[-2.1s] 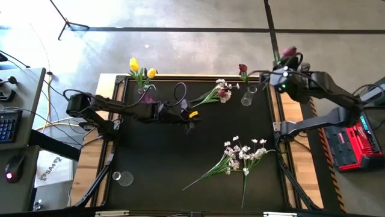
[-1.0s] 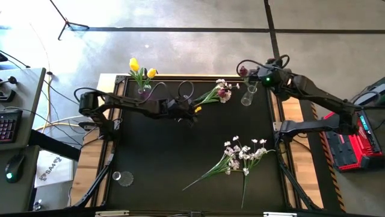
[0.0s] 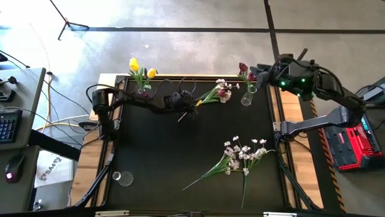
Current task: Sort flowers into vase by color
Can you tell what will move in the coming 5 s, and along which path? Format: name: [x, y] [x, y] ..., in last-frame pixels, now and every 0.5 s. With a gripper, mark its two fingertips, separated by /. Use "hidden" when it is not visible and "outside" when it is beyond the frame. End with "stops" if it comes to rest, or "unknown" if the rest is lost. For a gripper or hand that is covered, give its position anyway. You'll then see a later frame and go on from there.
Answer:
dark red tulip: [205, 102] [205, 102] [205, 102] [205, 102] [205, 102] [204, 103] [203, 105] [203, 106] [205, 105] [212, 95] [217, 91]
left gripper: [196, 115]/[193, 107] [205, 107]/[200, 99] [206, 108]/[199, 101] [204, 109]/[197, 101] [201, 110]/[194, 102] [196, 109]/[193, 105] [195, 110]/[193, 107] [195, 110]/[192, 107] [196, 109]/[193, 106] [202, 102]/[201, 99] [207, 100]/[206, 97]
right gripper: [255, 88]/[250, 68] [254, 88]/[248, 66] [253, 89]/[247, 71] [253, 89]/[246, 71] [253, 89]/[246, 71] [253, 88]/[246, 71] [253, 88]/[246, 71] [253, 88]/[246, 71] [253, 90]/[246, 74] [247, 94]/[244, 81] [236, 94]/[236, 84]

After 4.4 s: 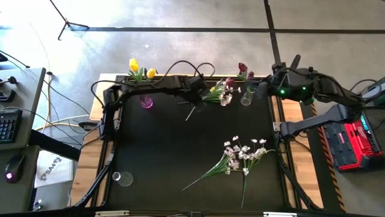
dark red tulip: [211, 95] [216, 92] [221, 89] [226, 86] [238, 85] [249, 84] [255, 82] [260, 80] [265, 77] [258, 76] [252, 81]
left gripper: [202, 102]/[200, 99] [206, 100]/[205, 98] [211, 99]/[210, 96] [215, 97]/[215, 94] [210, 101]/[209, 96] [204, 106]/[203, 98] [203, 106]/[202, 97] [204, 105]/[202, 96] [204, 104]/[203, 95] [204, 103]/[202, 94] [202, 105]/[200, 96]
right gripper: [250, 93]/[246, 81] [238, 94]/[238, 84] [226, 94]/[229, 87] [215, 95]/[221, 90] [229, 93]/[232, 89] [243, 91]/[244, 88] [250, 89]/[250, 86] [255, 87]/[255, 84] [260, 85]/[261, 82] [254, 84]/[255, 81] [250, 86]/[251, 82]

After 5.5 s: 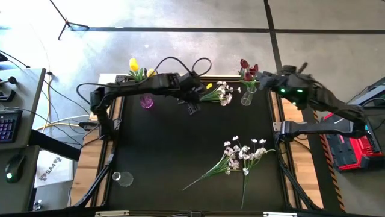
left gripper: [201, 103]/[199, 94] [201, 105]/[199, 95] [201, 105]/[199, 96] [200, 105]/[198, 96] [194, 105]/[194, 97] [194, 103]/[193, 101] [191, 100]/[190, 96] [189, 98]/[187, 91] [193, 103]/[190, 95] [195, 109]/[192, 101] [195, 110]/[192, 104]
right gripper: [258, 87]/[255, 73] [257, 90]/[254, 73] [256, 90]/[252, 74] [254, 89]/[250, 74] [254, 89]/[250, 74] [254, 89]/[250, 74] [245, 97]/[243, 86] [235, 105]/[237, 98] [227, 118]/[230, 113] [225, 129]/[228, 123] [227, 130]/[230, 124]

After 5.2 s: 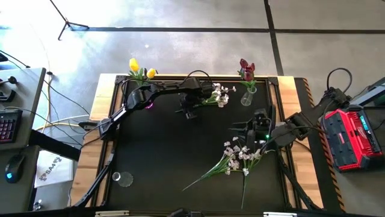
white blossom sprig: [211, 99] [212, 99] [209, 100] [205, 102] [205, 103] [206, 103] [206, 104] [205, 105] [206, 107] [196, 100] [184, 91]
left gripper: [194, 109]/[192, 105] [193, 107]/[192, 105] [191, 106]/[190, 103] [190, 108]/[188, 104] [194, 113]/[190, 106] [194, 114]/[191, 108] [193, 114]/[191, 111] [193, 115]/[191, 112] [193, 116]/[192, 113] [186, 114]/[184, 112] [177, 111]/[174, 110]
right gripper: [228, 129]/[231, 124] [228, 129]/[231, 123] [229, 129]/[232, 123] [229, 129]/[232, 123] [226, 132]/[229, 127] [225, 137]/[228, 132] [224, 139]/[228, 133] [224, 139]/[227, 134] [224, 140]/[229, 134] [222, 139]/[227, 133] [220, 137]/[224, 131]

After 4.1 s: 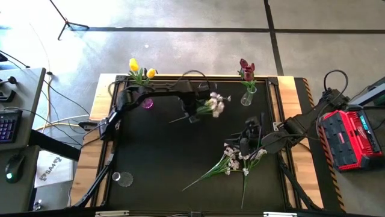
white blossom sprig: [206, 107] [194, 98] [182, 89] [166, 88] [136, 122] [105, 156] [102, 167] [111, 165] [119, 162] [112, 170] [112, 170]
left gripper: [193, 116]/[192, 113] [184, 113]/[182, 111] [175, 111]/[173, 109] [163, 114]/[160, 113] [136, 141]/[135, 139] [110, 168]/[110, 165] [107, 173]/[107, 170] [113, 173]/[113, 170] [118, 173]/[118, 170] [114, 174]/[114, 171] [114, 174]/[114, 171]
right gripper: [224, 140]/[229, 134] [222, 139]/[226, 132] [219, 137]/[223, 130] [216, 136]/[220, 129] [211, 139]/[215, 133] [206, 142]/[211, 137] [206, 140]/[210, 137] [208, 138]/[211, 135] stops

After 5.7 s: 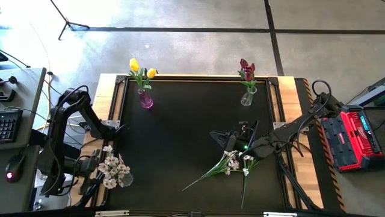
white blossom sprig: [112, 169] [119, 170] [120, 170] [120, 169] [121, 169] [125, 168] [135, 163] [148, 156] [146, 155] stops
clear glass vase: [123, 178] [128, 176] [128, 176] [128, 175] [129, 175] [130, 174] [136, 169] [147, 163] stops
left gripper: [114, 175]/[115, 169] [120, 172]/[123, 159] [120, 174]/[123, 162] [120, 176]/[123, 166] [120, 178]/[123, 170] [123, 175]/[126, 170] [131, 170]/[134, 166] [143, 164]/[146, 160] [138, 168]/[146, 157] [125, 161]/[135, 149] [124, 155]/[132, 144]
right gripper: [209, 133]/[212, 131] [208, 132]/[211, 130] [207, 133]/[210, 130] [206, 134]/[209, 131] [205, 134]/[208, 131] [204, 137]/[208, 133] [203, 139]/[207, 134] [203, 142]/[205, 137] [204, 142]/[207, 139] [210, 150]/[212, 147] [223, 168]/[224, 164]

